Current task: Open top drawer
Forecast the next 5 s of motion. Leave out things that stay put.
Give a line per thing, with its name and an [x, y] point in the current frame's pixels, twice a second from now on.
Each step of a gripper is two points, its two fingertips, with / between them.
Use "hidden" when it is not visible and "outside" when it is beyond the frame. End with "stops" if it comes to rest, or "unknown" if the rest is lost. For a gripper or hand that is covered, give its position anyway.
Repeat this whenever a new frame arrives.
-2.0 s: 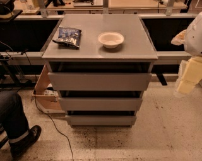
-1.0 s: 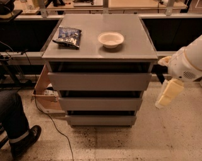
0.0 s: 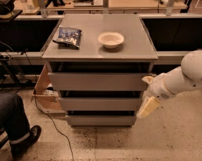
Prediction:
gray top drawer: [100, 76] [100, 76] [100, 76] [100, 76] [100, 76] [100, 76] [100, 77] [100, 80] [100, 82] [99, 85] [99, 87]
robot gripper: [142, 79]/[138, 116] [137, 75]/[133, 110] [132, 72]/[127, 104] [128, 69]/[123, 99] [126, 67]/[120, 96] [125, 69]/[118, 96] [124, 71]/[117, 92] [122, 77]/[117, 92] [119, 82]/[116, 93] [118, 87]/[117, 114] [117, 90]/[118, 126]

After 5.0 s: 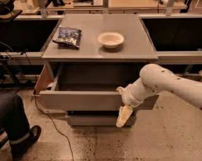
gray top drawer: [99, 87] [99, 90] [99, 93] [99, 96] stops
robot gripper: [117, 90]/[118, 126] [115, 95]/[116, 122] [116, 101]/[117, 117] [119, 103]/[120, 111] [125, 96]/[126, 103] [126, 92]/[127, 96] [123, 92]/[123, 94] [120, 96]/[121, 98] [118, 99]/[119, 101] [116, 100]/[117, 102] [113, 105]/[114, 107]

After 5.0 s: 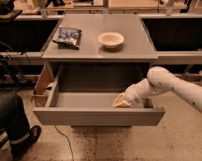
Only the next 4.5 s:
gray top drawer: [99, 96] [99, 99] [99, 102] [99, 104] [99, 107] [99, 108] [99, 109] stops
robot gripper: [113, 105]/[114, 107] [110, 108]/[111, 110] [107, 113]/[109, 115] [106, 117]/[107, 120] [104, 122]/[106, 125] [103, 124]/[104, 126] [99, 126]/[101, 129] [95, 126]/[97, 128] [101, 121]/[103, 124] [105, 118]/[107, 121]

